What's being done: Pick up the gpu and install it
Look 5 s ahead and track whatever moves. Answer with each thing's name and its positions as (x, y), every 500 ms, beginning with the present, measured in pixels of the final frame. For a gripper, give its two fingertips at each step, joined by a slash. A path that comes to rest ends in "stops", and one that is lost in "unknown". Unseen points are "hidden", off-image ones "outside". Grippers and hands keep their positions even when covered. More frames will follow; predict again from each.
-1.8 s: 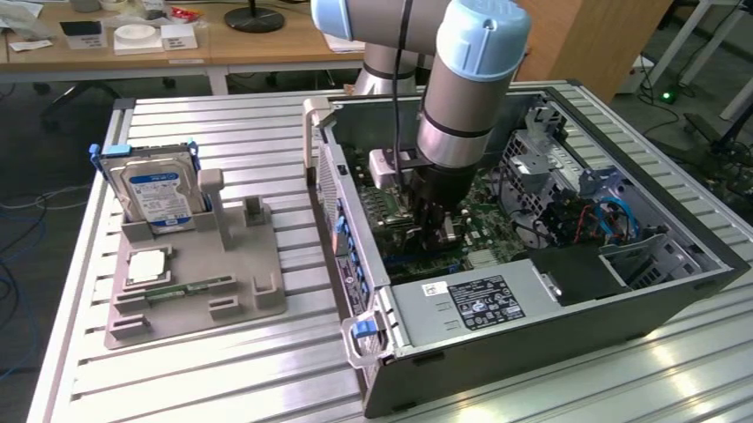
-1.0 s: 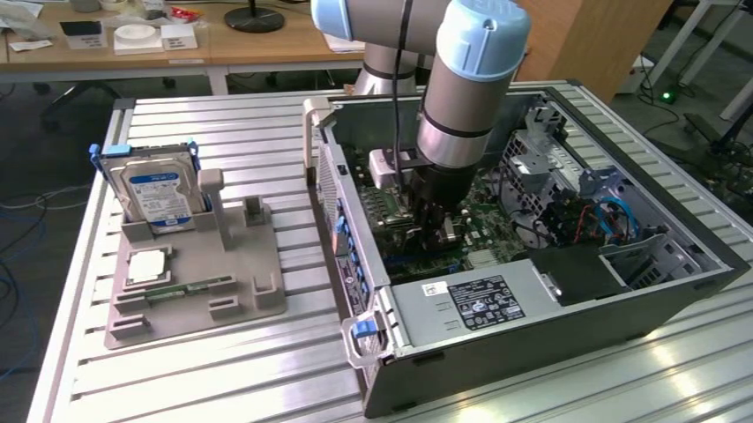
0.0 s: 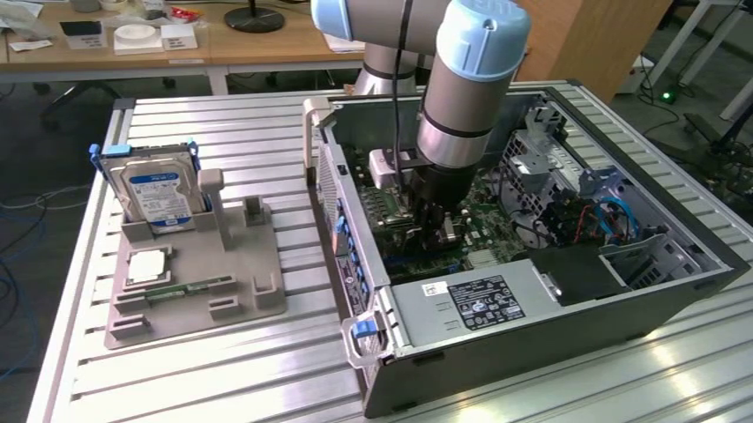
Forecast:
gripper: (418, 244)/(422, 254) (418, 244)/(422, 254) (417, 246)/(421, 256) (417, 246)/(421, 256) (417, 246)/(421, 256) (416, 244)/(422, 258) (417, 241)/(423, 255) (419, 234)/(425, 248) (421, 228)/(427, 243) (423, 221)/(429, 235) (424, 218)/(431, 232)

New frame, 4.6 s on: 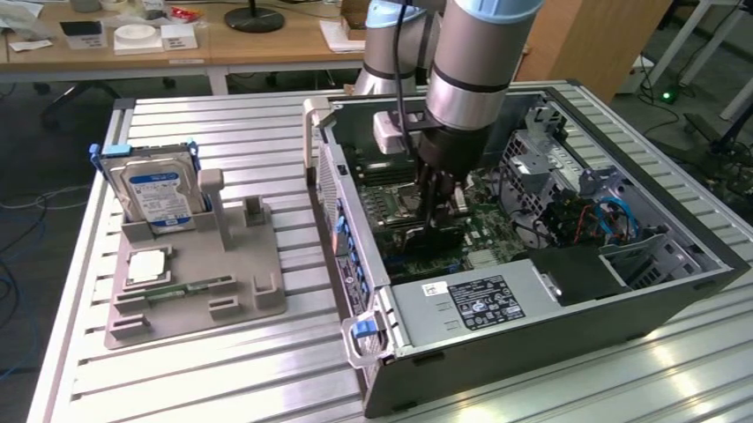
gripper: (424, 220)/(430, 234) (424, 218)/(430, 232) (427, 224)/(428, 227) (427, 225)/(427, 225) (422, 226)/(422, 226) (415, 227)/(415, 227) (414, 222)/(414, 222) (413, 220)/(413, 221) (402, 222)/(402, 222) (395, 221)/(395, 222) (394, 221)/(394, 221)

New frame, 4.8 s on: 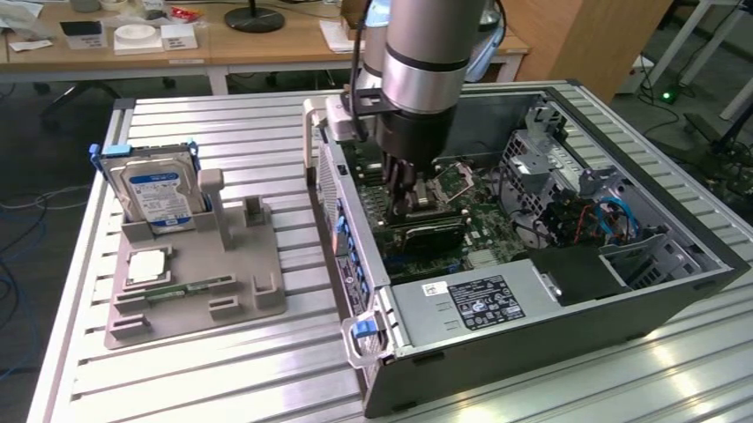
gripper: (395, 221)/(395, 221) (391, 221)/(391, 221) (385, 221)/(385, 221) (377, 221)/(377, 221) (376, 221)/(376, 221) (374, 221)/(374, 222) (368, 223)/(368, 223) (368, 226)/(368, 227) (377, 227)/(377, 227) (384, 226)/(385, 227) (386, 227)/(386, 227)

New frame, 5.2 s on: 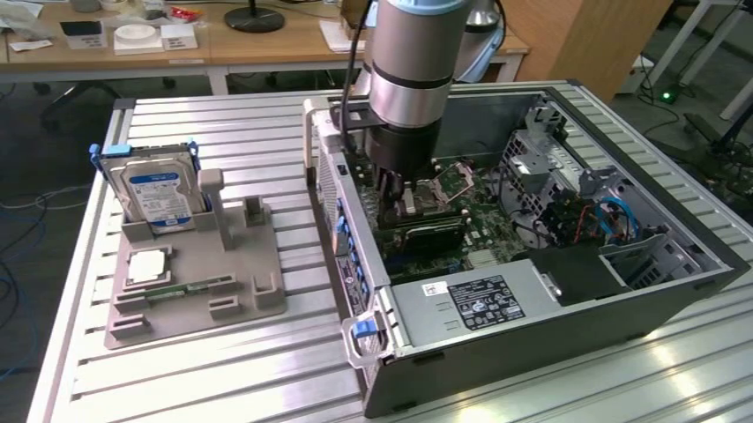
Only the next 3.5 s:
gripper: (386, 228)/(386, 228) (385, 231)/(385, 231) (384, 234)/(385, 234) (384, 234)/(385, 234) (387, 231)/(387, 231) (395, 229)/(395, 230) (405, 228)/(405, 228) (412, 226)/(412, 227)

